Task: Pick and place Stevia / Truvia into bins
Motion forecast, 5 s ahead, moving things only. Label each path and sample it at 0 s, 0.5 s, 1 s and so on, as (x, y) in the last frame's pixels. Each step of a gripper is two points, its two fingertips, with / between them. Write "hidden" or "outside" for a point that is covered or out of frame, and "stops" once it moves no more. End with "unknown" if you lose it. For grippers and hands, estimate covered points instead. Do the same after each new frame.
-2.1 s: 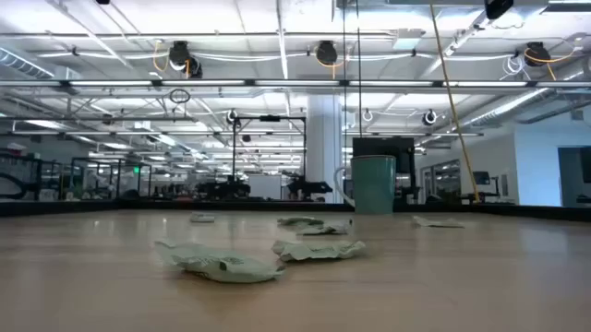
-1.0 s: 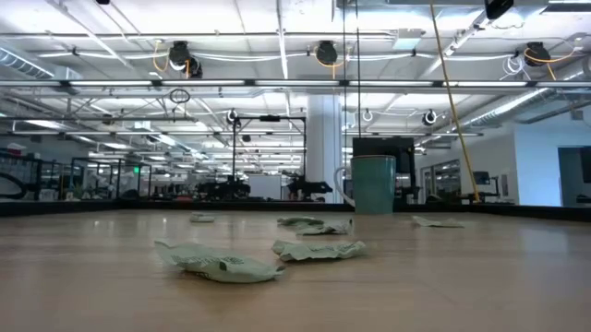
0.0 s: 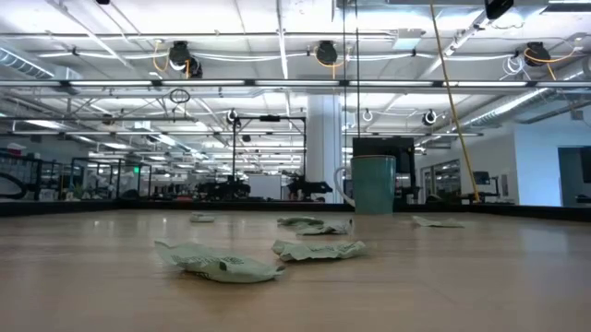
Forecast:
robot's left gripper: outside outside outside outside (194, 117)/(195, 116) (207, 169)/(210, 169) (200, 201)/(206, 205) (197, 212)/(200, 217) (170, 172)/(170, 172) outside outside
robot's right gripper: outside outside outside outside outside (419, 29)/(419, 29) (416, 51)/(416, 51) (401, 67)/(401, 67) (401, 66)/(401, 66) (402, 77)/(402, 77) (390, 69)/(390, 69)

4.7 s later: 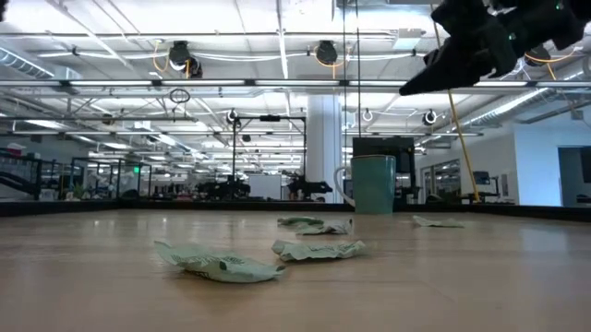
pale green sweetener packet: (437, 222) (437, 222) (437, 222) (437, 222) (437, 222) (428, 217) (407, 203) (381, 175) (344, 103) (346, 107) (344, 101)
robot's left gripper: outside outside outside outside (141, 62)/(144, 59) (152, 85)/(155, 83) (159, 91)/(162, 90) (197, 75)/(200, 73) (263, 88)/(268, 84) (316, 97)/(332, 87) (327, 98)/(341, 87)
robot's right gripper: (400, 90)/(400, 90) (390, 68)/(390, 68) (400, 76)/(398, 77) (417, 114)/(410, 115) (434, 180)/(429, 179) (423, 214)/(418, 213) (418, 231)/(416, 230) (358, 153)/(358, 153) (343, 97)/(343, 97) (346, 100)/(346, 100) (345, 95)/(345, 95)

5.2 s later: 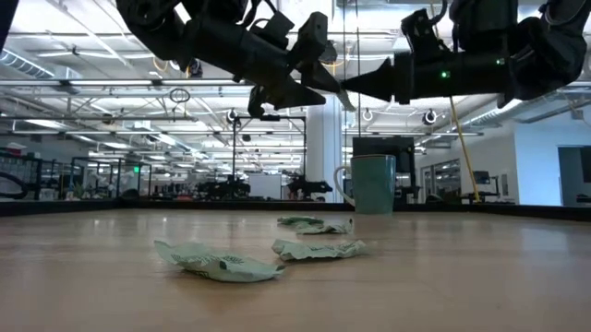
pale green sweetener packet: (343, 96) (336, 87) (327, 78) (312, 69) (110, 48) hidden hidden hidden hidden hidden hidden
robot's left gripper: (326, 98)/(340, 87) (327, 94)/(340, 84) (338, 84)/(339, 84) (331, 80)/(332, 79) (168, 46)/(168, 45) outside outside outside outside (140, 118)/(147, 111) (196, 109)/(201, 102)
robot's right gripper: (343, 85)/(343, 85) (341, 74)/(341, 74) (338, 68)/(338, 68) (339, 97)/(340, 100) (351, 111)/(351, 113) (350, 107)/(350, 109) (350, 104)/(350, 106) (350, 104)/(350, 106) (347, 130)/(343, 132) (321, 158)/(322, 160) (308, 208)/(311, 210)

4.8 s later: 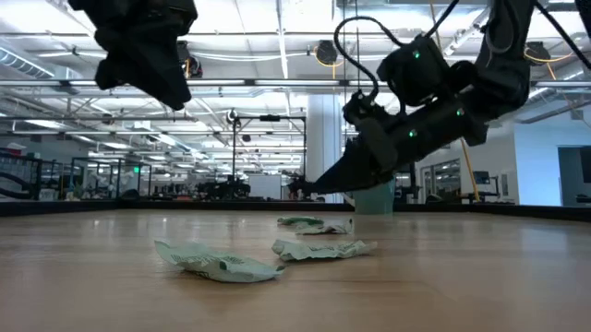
green and white Truvia packet: (300, 222) (298, 222) (292, 218) (276, 187) (265, 134) (265, 140) (267, 142) (267, 129) (265, 124) hidden hidden
robot's left gripper: (184, 109)/(190, 101) (202, 112)/(208, 106) (206, 122)/(211, 116) (258, 137)/(262, 133) (260, 137)/(263, 131) (266, 131)/(270, 124) (266, 130)/(270, 124) (262, 134)/(266, 128) (261, 135)/(264, 130) (229, 142)/(229, 141) outside
robot's right gripper: (314, 191)/(317, 194) (308, 227)/(311, 227) (296, 207)/(296, 207) (281, 171)/(281, 171) (273, 122)/(273, 122) (274, 130)/(274, 130) (273, 129)/(273, 129) (274, 122)/(274, 122) (272, 105)/(272, 104) (276, 125)/(280, 120) (281, 155)/(284, 146)

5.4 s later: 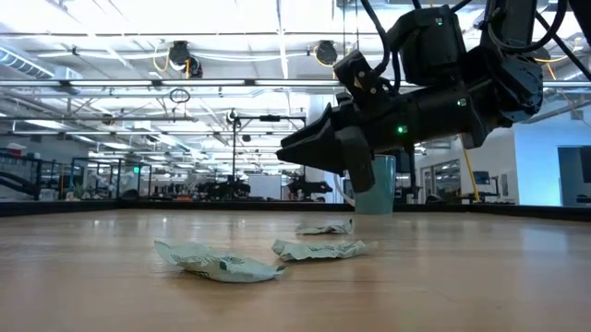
pale green sweetener packet: (324, 229) (324, 229) (324, 229) (324, 229) (324, 229) (324, 229) (324, 229) (324, 227) (315, 186) (307, 141) (312, 129)
robot's left gripper: outside outside outside outside outside outside (56, 130)/(64, 105) (245, 109)/(253, 94) (265, 105)/(270, 92) (301, 128)/(304, 129) (306, 127)/(309, 128)
robot's right gripper: (280, 154)/(284, 145) (280, 153)/(284, 144) (280, 153)/(284, 144) (280, 153)/(284, 144) (281, 155)/(284, 146) (367, 140)/(352, 141) (348, 202)/(334, 192) (351, 226)/(340, 219) (329, 181)/(329, 181) (329, 132)/(329, 132) (320, 115)/(320, 115)

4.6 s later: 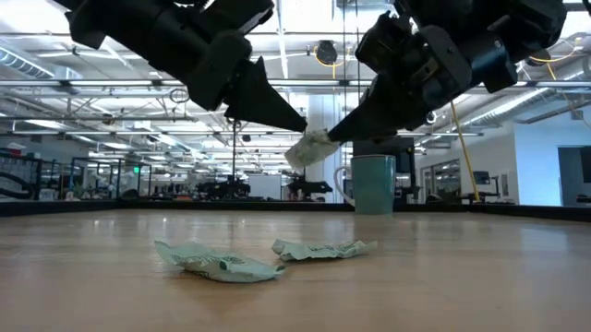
pale green sweetener packet: (311, 148) (312, 125) (307, 136) (298, 123) (296, 124) (86, 86) hidden hidden hidden hidden hidden
robot's left gripper: (302, 124)/(305, 126) (306, 127)/(309, 128) (310, 122)/(312, 123) (311, 122)/(312, 122) (310, 124)/(310, 124) (140, 99)/(140, 99) outside outside (1, 77)/(2, 70) outside (238, 26)/(238, 22)
robot's right gripper: (331, 135)/(331, 135) (321, 114)/(321, 114) (323, 116)/(323, 116) (318, 108)/(318, 108) (318, 118)/(316, 125) (330, 147)/(328, 151) (332, 151)/(330, 154) (333, 152)/(330, 154) (396, 133)/(370, 144) (515, 193)/(504, 193) outside

